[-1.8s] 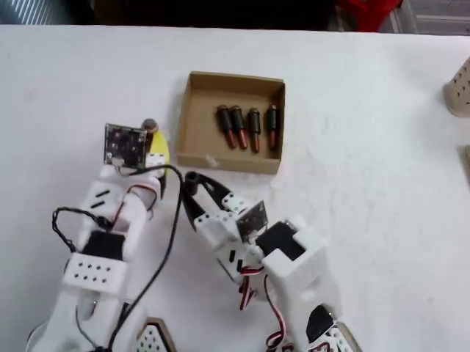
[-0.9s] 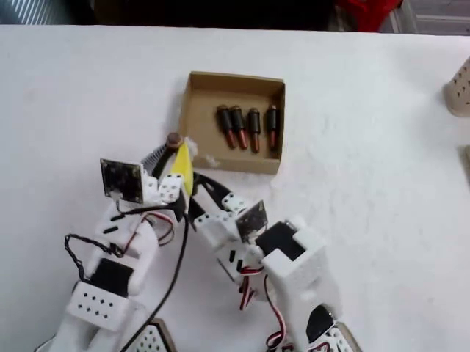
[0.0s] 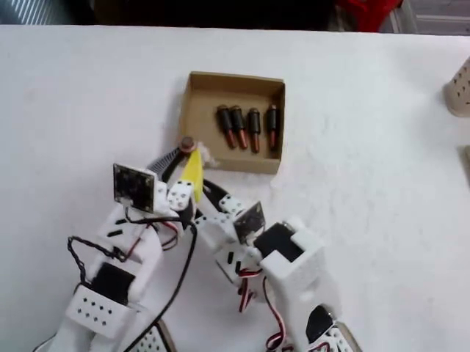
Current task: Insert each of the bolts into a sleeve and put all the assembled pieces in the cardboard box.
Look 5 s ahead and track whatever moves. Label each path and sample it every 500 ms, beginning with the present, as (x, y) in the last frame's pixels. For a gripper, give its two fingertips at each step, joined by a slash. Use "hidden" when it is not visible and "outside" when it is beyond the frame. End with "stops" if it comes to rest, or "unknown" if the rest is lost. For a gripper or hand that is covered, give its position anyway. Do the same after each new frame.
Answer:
copper-colored bolt: (187, 147) (192, 154) (177, 149) (180, 150) (184, 151) (185, 148) (186, 144) (185, 144) (184, 148) (182, 151) (183, 159)
left gripper: (181, 150)/(197, 150) (184, 155)/(200, 156) (170, 150)/(186, 151) (173, 152)/(189, 152) (176, 153)/(192, 153) (178, 150)/(194, 150) (179, 147)/(195, 147) (179, 147)/(195, 147) (177, 150)/(193, 150) (175, 153)/(191, 153) (176, 160)/(191, 160)

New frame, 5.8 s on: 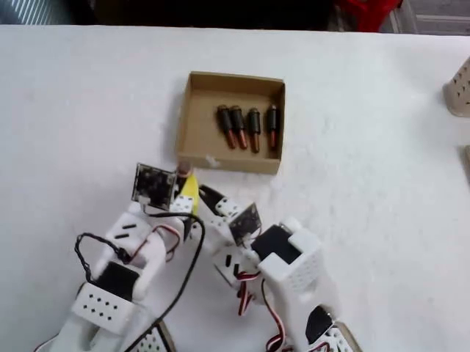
copper-colored bolt: (184, 171) (184, 182) (193, 186) (190, 186) (191, 186) (192, 187) (194, 185) (214, 177) (240, 168) (260, 157) (264, 145)
black sleeve: hidden (183, 194) (192, 193) (189, 192) (190, 192) (191, 193) (192, 191) (213, 183) (238, 173) (259, 162) (263, 145)
left gripper: (178, 172)/(192, 173) (178, 184)/(192, 185) (173, 188)/(219, 199) (173, 191)/(236, 224) (133, 185)/(173, 193) (108, 182)/(120, 182) (110, 198)/(117, 198) (115, 207)/(121, 208) (118, 214)/(124, 215) (121, 219)/(127, 220) (121, 219)/(127, 220)
right gripper: (178, 193)/(194, 184) (177, 196)/(192, 188) (185, 194)/(201, 185) (181, 192)/(198, 184) (182, 192)/(199, 184) (183, 193)/(200, 185) (184, 191)/(202, 183) (204, 183)/(223, 177) (229, 174)/(247, 170) (250, 164)/(268, 161) (255, 148)/(272, 145)

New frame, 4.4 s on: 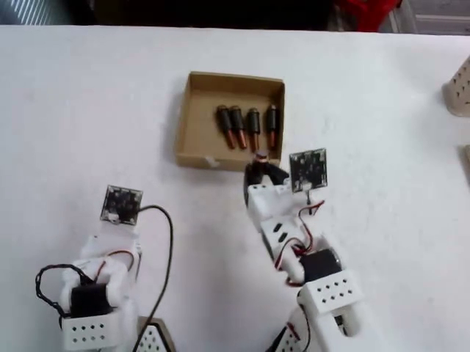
copper-colored bolt: (260, 160) (261, 145) (275, 143) (266, 134) (261, 130) stops
black sleeve: (258, 166) (261, 147) (274, 136) (265, 127) (260, 122) stops
right gripper: (249, 167)/(267, 164) (252, 151)/(269, 147) (267, 135)/(283, 133) (258, 127)/(273, 125) (253, 122)/(269, 120) (260, 113)/(276, 111) (295, 103)/(310, 103) (343, 97)/(357, 98) (379, 108)/(391, 110) (359, 176)/(370, 177) (329, 202)/(336, 200)

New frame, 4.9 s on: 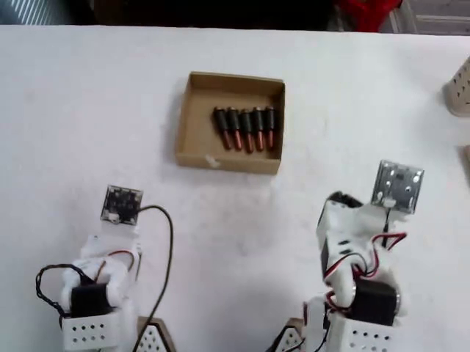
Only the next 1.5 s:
right gripper: (334, 195)/(342, 194) (307, 227)/(314, 227) (305, 235)/(312, 235) (303, 243)/(310, 243)

